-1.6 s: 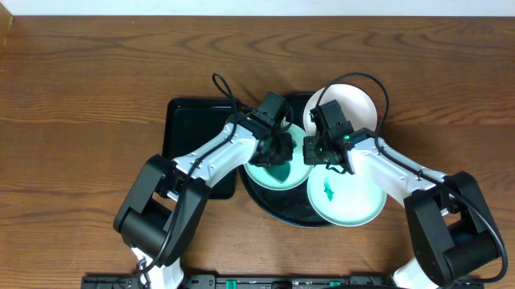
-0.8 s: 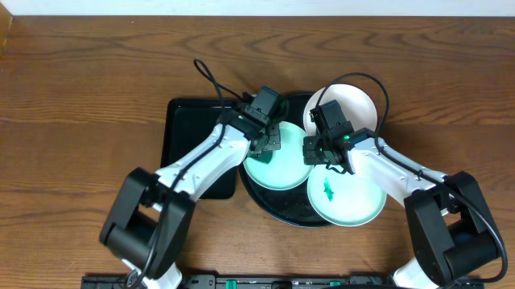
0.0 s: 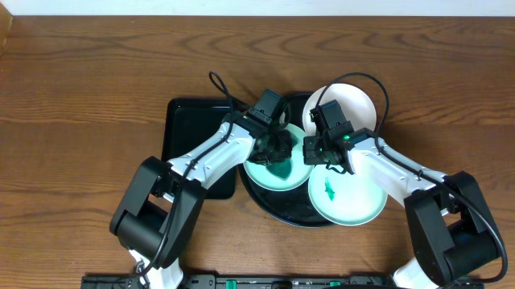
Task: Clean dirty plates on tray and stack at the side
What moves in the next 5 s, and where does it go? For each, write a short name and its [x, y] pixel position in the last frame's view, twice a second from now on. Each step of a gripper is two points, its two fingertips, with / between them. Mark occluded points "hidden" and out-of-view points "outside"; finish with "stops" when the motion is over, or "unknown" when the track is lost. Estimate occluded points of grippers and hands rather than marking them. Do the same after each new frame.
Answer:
green sponge: [280, 160] [274, 157] [268, 154] [262, 151] [273, 155] [283, 158] [292, 154] [293, 151] [286, 153] [268, 143] [261, 145]
robot's left gripper: [283, 155]/[285, 154] [275, 144]/[277, 143] [260, 139]/[262, 139] [264, 146]/[266, 146] [277, 155]/[279, 155] [283, 152]/[285, 152] [293, 149]/[295, 149] [294, 147]/[296, 147] [290, 151]/[292, 150] [262, 138]/[264, 138] [261, 140]/[263, 140]

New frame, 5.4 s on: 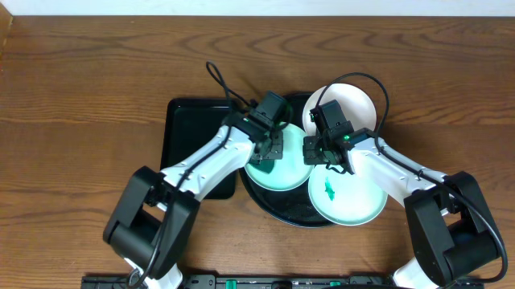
green sponge: [266, 154] [245, 146] [224, 137] [210, 138] [201, 145] [192, 152] [200, 157] [212, 160] [224, 163] [228, 165] [224, 159]
robot's left gripper: [264, 147]/[266, 148] [277, 159]/[279, 159] [245, 123]/[247, 123] [181, 133]/[183, 132] [183, 146]/[185, 146] [186, 149]/[188, 148] [198, 151]/[200, 151] [213, 154]/[215, 154] [223, 157]/[225, 157] [227, 158]/[229, 158] [219, 151]/[221, 151]

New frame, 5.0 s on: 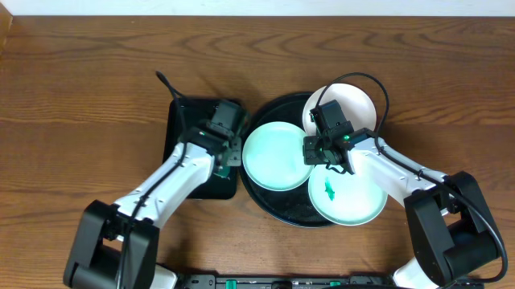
green sponge: [224, 159] [196, 160] [191, 162] stops
clean mint green plate: [278, 157] [278, 157] [278, 157] [278, 157] [278, 157] [278, 157] [278, 157] [268, 135] [259, 112] [240, 91] [218, 69]
robot's left gripper: [219, 151]/[221, 151] [188, 154]/[190, 154] [189, 155]/[191, 155] [182, 154]/[198, 151] [127, 115]/[155, 99] [122, 122]/[151, 104] stops
robot's right gripper: [312, 150]/[312, 150] [312, 150]/[312, 150] [312, 150]/[312, 150] [309, 151]/[314, 150] [309, 151]/[314, 150] [311, 151]/[313, 151] [313, 154]/[313, 154] [316, 136]/[316, 136] [302, 109]/[302, 109] [261, 103]/[261, 103] [245, 79]/[245, 79]

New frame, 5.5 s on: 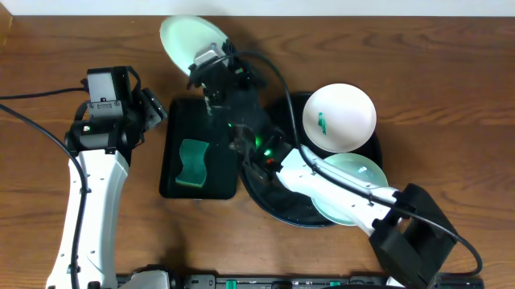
clean mint green plate: [196, 48] [194, 47] [193, 45] [192, 44] [218, 50] [244, 55] [356, 61] [393, 84] [412, 111] [416, 123] [417, 123]
robot's right gripper: [230, 43]/[230, 43] [215, 39]/[215, 39] [212, 42]/[212, 42] [214, 42]/[214, 42] [225, 70]/[225, 70] [272, 49]/[272, 49] [398, 44]/[398, 44] [471, 87]/[471, 87] [459, 126]/[459, 126] [435, 137]/[461, 151] [410, 95]/[442, 106]

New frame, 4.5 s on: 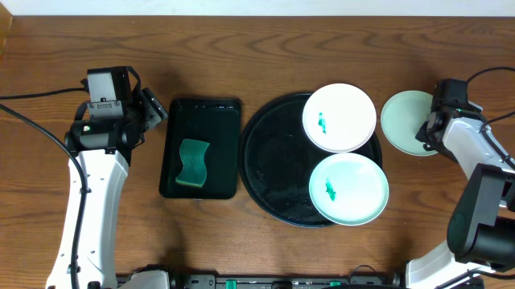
white plate with green smear: [340, 118] [340, 118] [340, 118] [340, 118] [334, 119] [313, 124] [305, 130] [299, 134] stops
robot's right gripper: [435, 137]/[461, 151] [410, 95]/[442, 106] [381, 103]/[401, 106] [370, 112]/[383, 112] [368, 117]/[369, 117] [346, 119]/[346, 119] [330, 131]/[330, 131] [331, 128]/[341, 128] [326, 127]/[337, 126] [330, 128]/[335, 127] [332, 128]/[333, 128]

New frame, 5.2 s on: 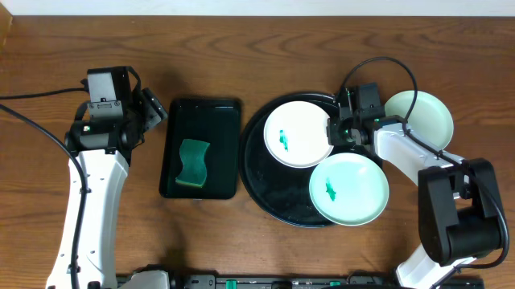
robot's left gripper: [122, 123]/[152, 104] [122, 123]/[152, 104] [128, 127]/[158, 110] [159, 131]/[182, 126] [179, 154]/[197, 152] [186, 159]/[203, 158] [187, 158]/[204, 156] [186, 161]/[203, 159] [186, 162]/[203, 160] [185, 157]/[202, 156] [186, 156]/[200, 155]

